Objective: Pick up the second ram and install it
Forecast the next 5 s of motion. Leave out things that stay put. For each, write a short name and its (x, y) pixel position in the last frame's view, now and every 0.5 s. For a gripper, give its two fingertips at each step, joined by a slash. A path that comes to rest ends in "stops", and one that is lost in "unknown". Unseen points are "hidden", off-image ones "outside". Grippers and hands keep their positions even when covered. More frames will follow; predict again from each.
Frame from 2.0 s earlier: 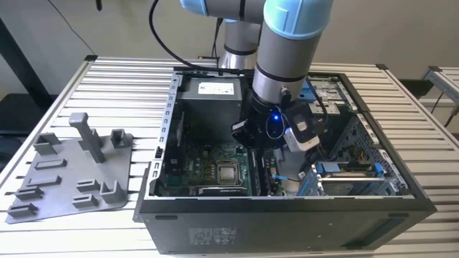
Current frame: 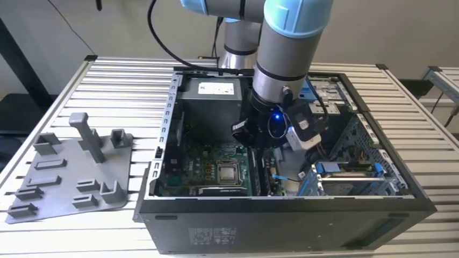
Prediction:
black robot gripper: (242, 148)/(276, 136) (243, 148)/(275, 135) (243, 149)/(275, 135) (243, 150)/(274, 134) (244, 151)/(273, 134) (244, 152)/(272, 133) (245, 153)/(271, 133) (245, 154)/(270, 132) stops

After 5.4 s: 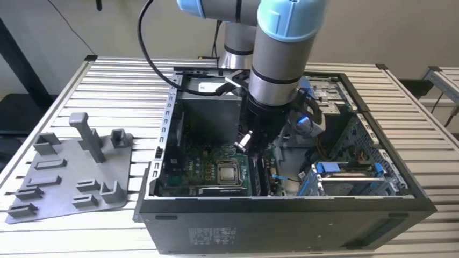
black robot gripper: (246, 157)/(266, 131) (247, 158)/(264, 131) (248, 159)/(263, 131) (250, 160)/(262, 130) (251, 161)/(261, 131) (253, 161)/(259, 131) (254, 162)/(258, 131) (256, 163)/(257, 131) stops

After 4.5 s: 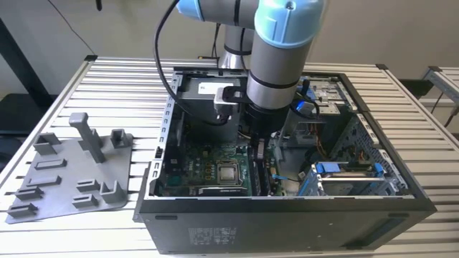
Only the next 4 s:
black robot gripper: (257, 163)/(256, 131) (259, 164)/(256, 132) (260, 166)/(257, 133) (261, 167)/(257, 135) (261, 169)/(257, 136) (260, 170)/(257, 138) (262, 164)/(258, 132) (264, 157)/(260, 125) (266, 149)/(262, 118)

